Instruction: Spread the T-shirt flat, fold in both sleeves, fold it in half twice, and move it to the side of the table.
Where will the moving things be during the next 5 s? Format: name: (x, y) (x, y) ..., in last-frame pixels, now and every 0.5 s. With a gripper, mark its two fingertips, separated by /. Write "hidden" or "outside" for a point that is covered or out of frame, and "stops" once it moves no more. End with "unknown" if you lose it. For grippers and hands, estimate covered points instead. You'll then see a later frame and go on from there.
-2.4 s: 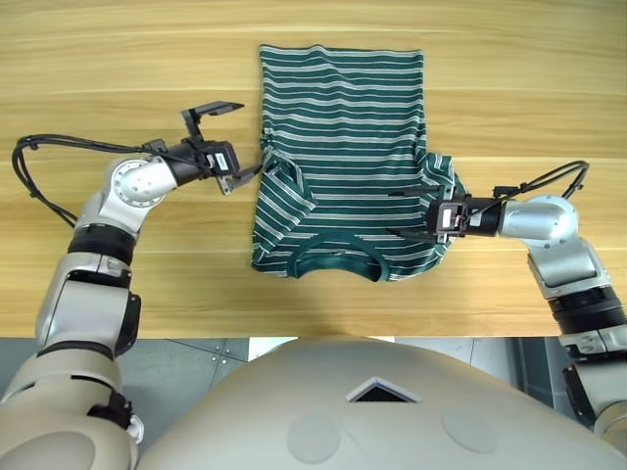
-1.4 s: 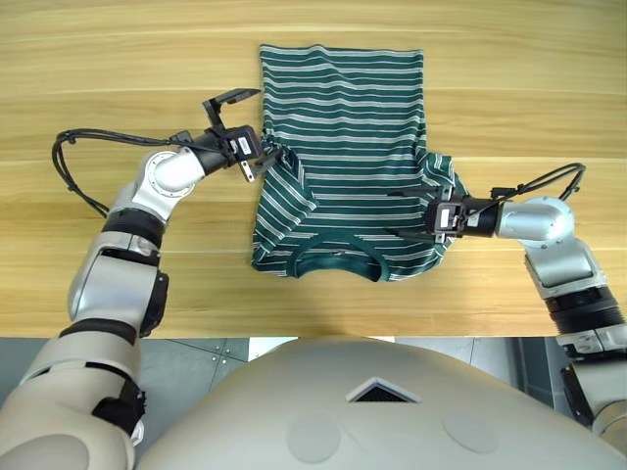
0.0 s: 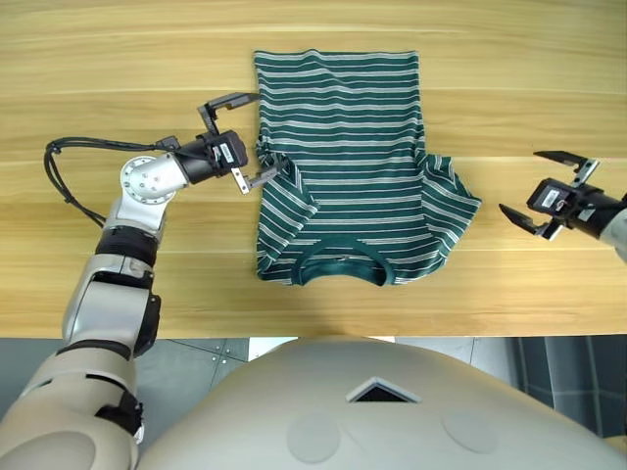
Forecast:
left gripper: (263, 95)/(288, 162) (262, 93)/(287, 160) (262, 91)/(287, 159) (265, 93)/(289, 159) (268, 94)/(291, 161) (269, 94)/(292, 161) (270, 94)/(293, 162) (273, 95)/(296, 162) (277, 102)/(299, 168) (276, 106)/(298, 174) (275, 110)/(296, 179)
right gripper: (533, 153)/(499, 205) (513, 158)/(485, 204) (493, 170)/(477, 203) (478, 190)/(475, 201) (457, 195)/(457, 199) (418, 190)/(417, 194) (385, 188)/(385, 192) (377, 187)/(376, 197) (392, 132)/(380, 170) (410, 150)/(392, 202) (420, 179)/(400, 242)

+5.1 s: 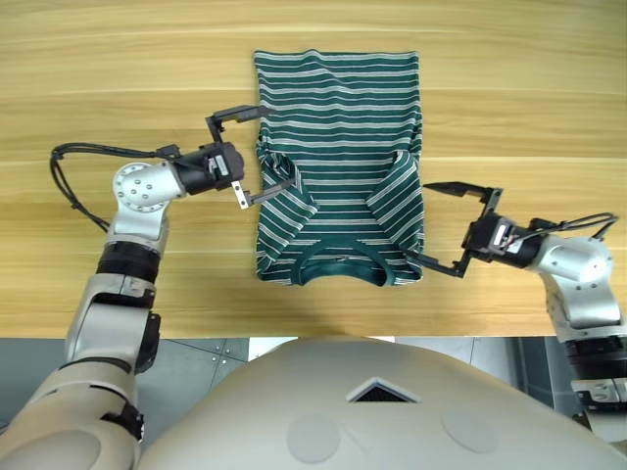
green striped T-shirt: (339, 167) (339, 169) (339, 169) (339, 170) (339, 171) (344, 180) (346, 204) (345, 182) (346, 148) (346, 127) (342, 120)
left gripper: (275, 111)/(296, 180) (243, 192)/(242, 247) (266, 222)/(257, 272) (272, 239)/(265, 269) (271, 255)/(267, 262) (270, 257)/(267, 262) (259, 271)/(255, 278) (259, 194)/(258, 201) (266, 107)/(268, 114) (283, 88)/(286, 94) (282, 89)/(289, 97)
right gripper: (422, 185)/(402, 251) (439, 205)/(425, 263) (422, 221)/(416, 276) (413, 239)/(411, 272) (408, 257)/(409, 265) (418, 266)/(419, 274) (439, 275)/(441, 283) (435, 195)/(435, 203) (424, 107)/(422, 114) (416, 89)/(413, 95) (417, 89)/(411, 100)

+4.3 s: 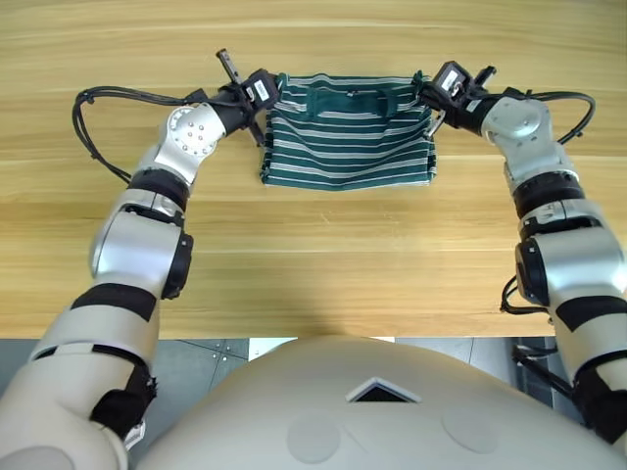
green striped T-shirt: (349, 131) (342, 119) (343, 121) (343, 121) (343, 121) (337, 135) (321, 185) (321, 185) (322, 185) (326, 183) (345, 178)
left gripper: (282, 86)/(284, 93) (285, 90)/(288, 96) (277, 86)/(291, 99) (227, 26)/(267, 34) (190, 23)/(259, 31) (196, 23)/(263, 35) (245, 13)/(299, 39) (247, 15)/(301, 42) (252, 21)/(303, 49) (251, 25)/(302, 53) (250, 30)/(301, 56)
right gripper: (416, 88)/(414, 94) (414, 90)/(411, 96) (421, 87)/(410, 106) (494, 47)/(431, 54) (438, 58)/(391, 105) (401, 85)/(375, 145) (363, 178)/(359, 247) (363, 164)/(353, 224) (386, 123)/(361, 182) (418, 105)/(386, 157) (441, 102)/(404, 151)

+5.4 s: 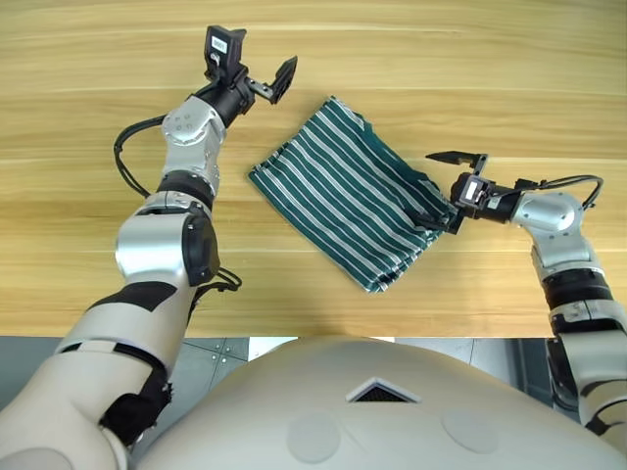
green striped T-shirt: (353, 195) (342, 224) (339, 215) (352, 197) (352, 211) stops
left gripper: (246, 30)/(297, 56) (244, 30)/(295, 55) (251, 31)/(302, 58) (254, 31)/(305, 58) (256, 25)/(307, 57) (250, 124)/(265, 172) (259, 205)/(250, 259) (284, 227)/(271, 277) (298, 236)/(285, 283) (303, 249)/(291, 284) (297, 261)/(293, 280)
right gripper: (425, 157)/(404, 211) (380, 159)/(364, 227) (315, 121)/(303, 182) (353, 100)/(330, 160) (350, 110)/(326, 170) (427, 149)/(406, 211) (454, 221)/(449, 279) (419, 247)/(424, 302) (401, 247)/(405, 298) (400, 253)/(404, 288) (400, 264)/(404, 279)

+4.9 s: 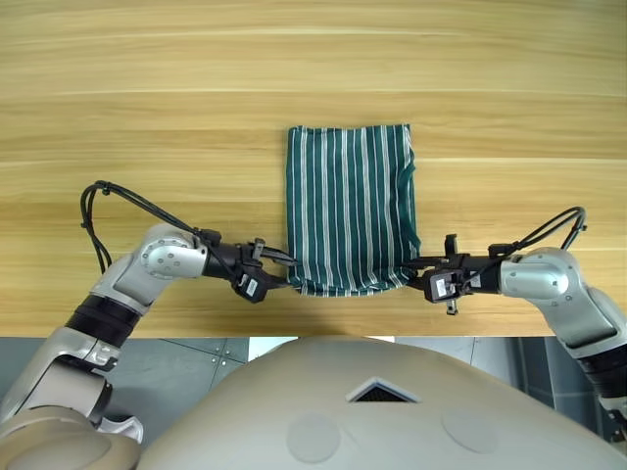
green striped T-shirt: (352, 211) (349, 209) (347, 224) (346, 232) (346, 220) (346, 202) (344, 187) (335, 167) stops
left gripper: (298, 261)/(293, 282) (296, 261)/(293, 273) (285, 277)/(284, 285) (285, 272)/(283, 282) (282, 227)/(281, 238) (282, 177)/(284, 187) (282, 150)/(288, 161) (260, 121)/(280, 130) (260, 49)/(281, 61) (293, 148)/(299, 164) (300, 167)/(300, 171)
right gripper: (400, 264)/(405, 281) (401, 262)/(404, 273) (410, 274)/(413, 285) (415, 267)/(418, 277) (411, 217)/(412, 227) (403, 176)/(402, 184) (398, 154)/(394, 169) (429, 91)/(408, 109) (438, 36)/(390, 74) (338, 82)/(326, 125) (299, 143)/(298, 153)

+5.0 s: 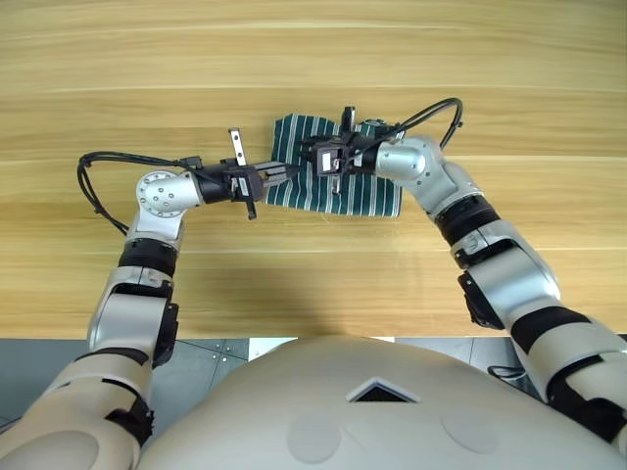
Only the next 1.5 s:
green striped T-shirt: (335, 167) (346, 163) (357, 159) (368, 155)
left gripper: (300, 167)/(300, 171) (294, 165)/(294, 169) (287, 163)/(287, 167) (281, 161)/(281, 164)
right gripper: (299, 143)/(298, 153) (316, 139)/(315, 147) (333, 134)/(332, 142) (351, 130)/(350, 136)

